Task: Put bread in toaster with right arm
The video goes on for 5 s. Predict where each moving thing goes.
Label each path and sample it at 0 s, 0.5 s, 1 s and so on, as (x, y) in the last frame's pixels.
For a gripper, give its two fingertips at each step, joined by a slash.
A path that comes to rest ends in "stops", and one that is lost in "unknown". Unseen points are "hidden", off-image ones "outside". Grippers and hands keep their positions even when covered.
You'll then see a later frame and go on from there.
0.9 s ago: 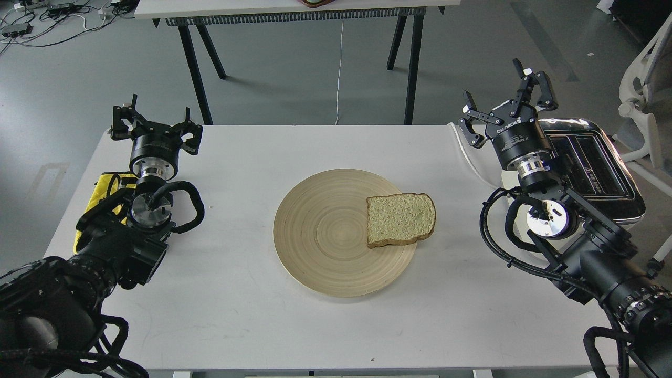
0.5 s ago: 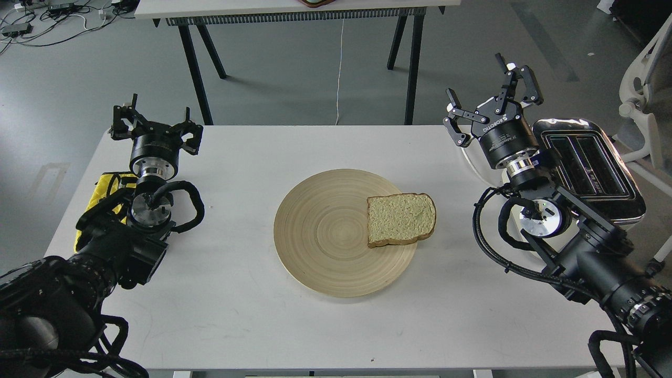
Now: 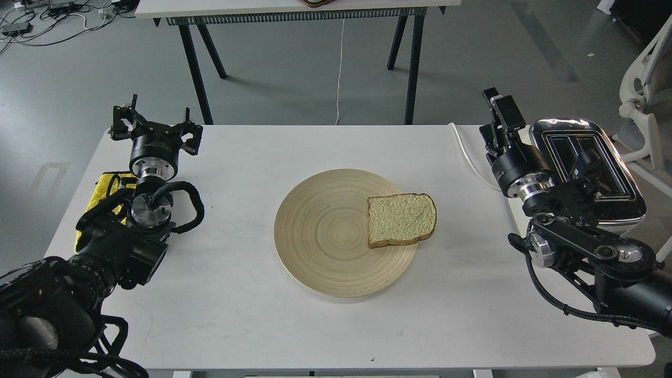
slice of bread: (400, 219) (400, 219) (399, 219) (411, 198) (539, 125) (638, 111) (628, 133) (619, 136) (612, 136) (597, 143) (580, 158)
robot's right gripper: (484, 102)/(483, 133) (438, 188)/(446, 214) (424, 206)/(427, 215) (425, 200)/(425, 200) (558, 87)/(558, 87) outside (664, 116)/(664, 116) (649, 118)/(649, 118) (648, 108)/(648, 108) (623, 124)/(623, 124) (594, 139)/(618, 152)

